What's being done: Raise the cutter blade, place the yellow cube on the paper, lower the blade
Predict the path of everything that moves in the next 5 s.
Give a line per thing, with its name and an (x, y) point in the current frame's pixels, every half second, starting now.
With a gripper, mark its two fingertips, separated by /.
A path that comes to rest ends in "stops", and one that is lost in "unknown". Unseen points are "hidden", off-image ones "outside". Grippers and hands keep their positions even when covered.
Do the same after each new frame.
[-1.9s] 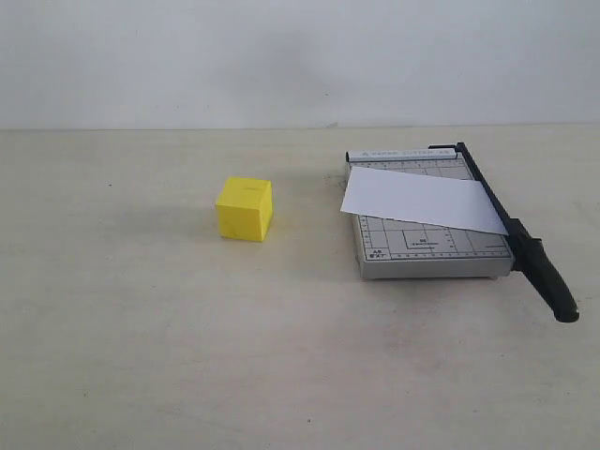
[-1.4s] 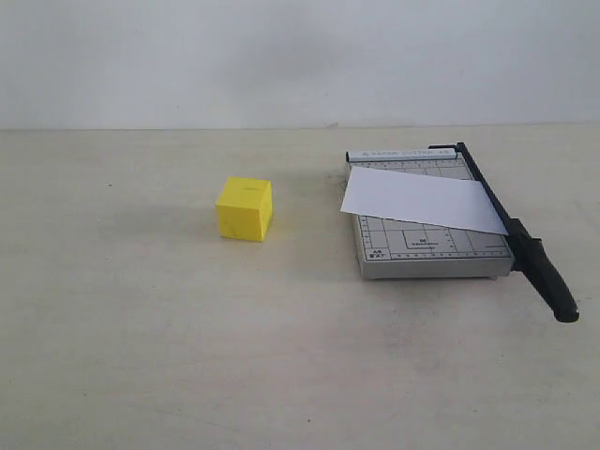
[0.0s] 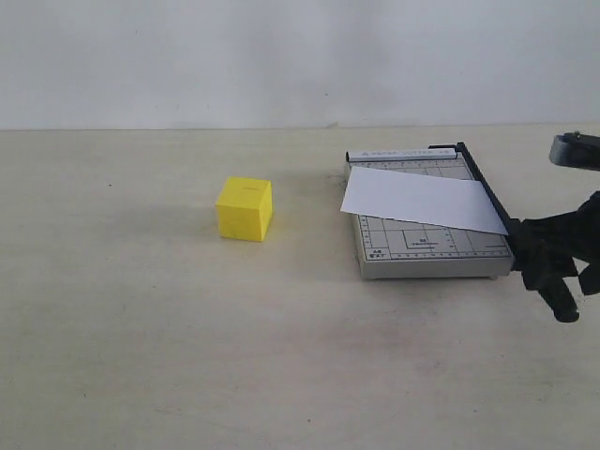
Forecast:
black cutter blade with handle: (522, 241) (522, 241) (527, 222) (533, 197) (533, 190) stops
right gripper: (518, 234)/(531, 280) (516, 246)/(539, 293) (524, 217)/(549, 264) (536, 170)/(554, 217) (539, 157)/(554, 205) (539, 156)/(554, 204) (538, 131)/(548, 174) outside outside outside outside

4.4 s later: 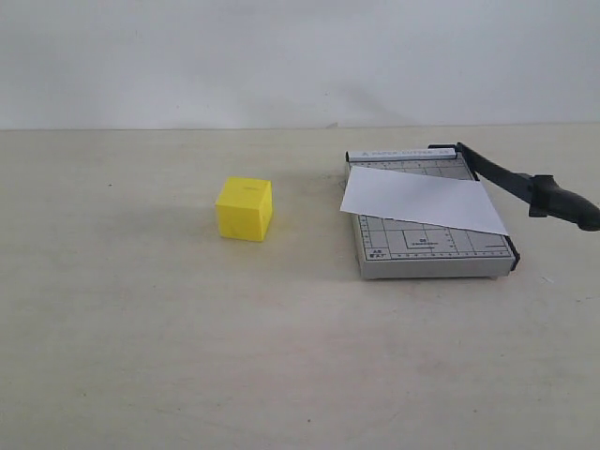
white paper sheet: (423, 200) (423, 200) (423, 200) (423, 200) (423, 200) (424, 200) (431, 201) (438, 202) (441, 202) (449, 203) (462, 203)
left gripper: outside outside outside outside (393, 200)/(385, 186) (424, 221)/(414, 209) (431, 236)/(411, 204) (441, 219)/(426, 199) (442, 211)/(433, 205) (438, 238)/(430, 232) (457, 223)/(437, 205)

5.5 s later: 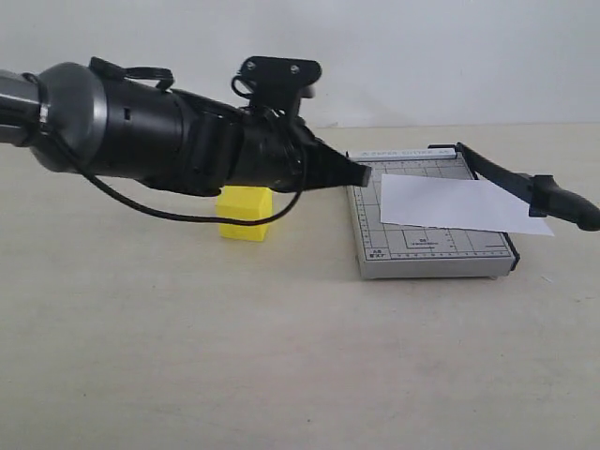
yellow cube: (245, 208) (245, 208) (245, 208) (245, 208) (244, 205) (240, 200) (239, 202) (246, 204) (307, 151) (424, 155) (451, 181)
left gripper: (367, 176)/(361, 172) (327, 190)/(322, 177) (288, 204)/(283, 181) (277, 219)/(271, 193) (296, 222)/(289, 200) (289, 207)/(281, 186) (282, 204)/(270, 183) (292, 213)/(272, 191) (342, 168)/(326, 141) (444, 188)/(442, 156) (465, 217)/(470, 185)

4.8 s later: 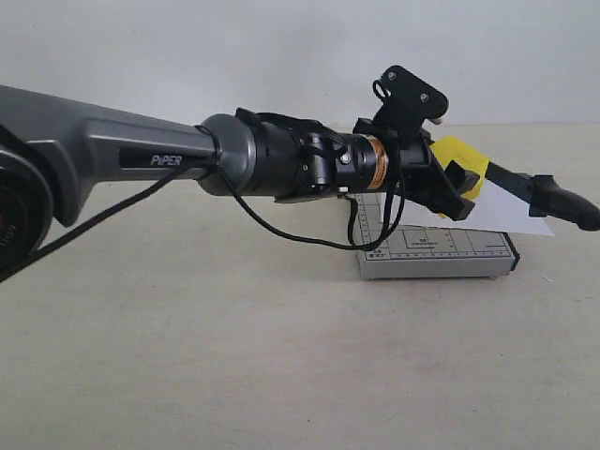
yellow cube: (453, 175) (449, 189) (448, 192) stops
left gripper: (466, 211)/(472, 179) (464, 226)/(468, 194) (462, 231)/(469, 198) (432, 193)/(434, 169) (342, 116)/(329, 96) outside outside outside outside outside outside

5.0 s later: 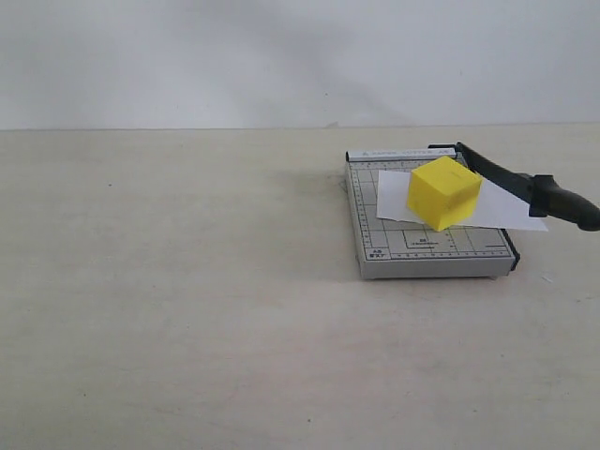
black cutter blade with handle: (533, 189) (533, 189) (533, 189) (533, 189) (533, 189) (533, 189) (533, 189) (533, 189) (532, 196) (529, 213) (526, 230)
right gripper: outside outside outside outside outside (570, 126)/(571, 151) (536, 148)/(534, 194) (542, 158)/(550, 203) (540, 176)/(551, 216) (531, 214)/(546, 241) (524, 261)/(548, 276)

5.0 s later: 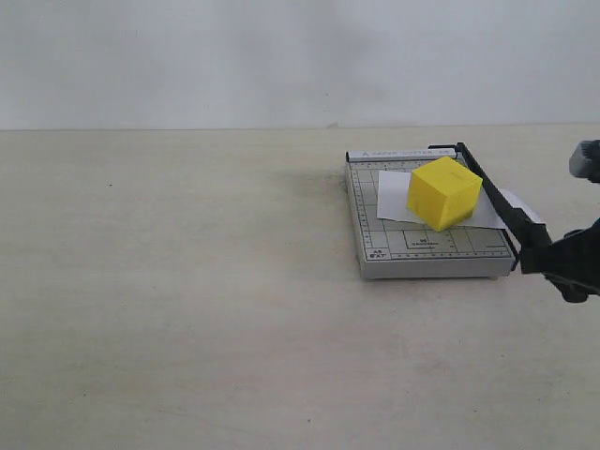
right gripper: (524, 261)/(548, 276) (506, 286)/(521, 290) (498, 284)/(513, 289) (487, 296)/(525, 308) (500, 254)/(531, 236) outside outside outside outside outside outside

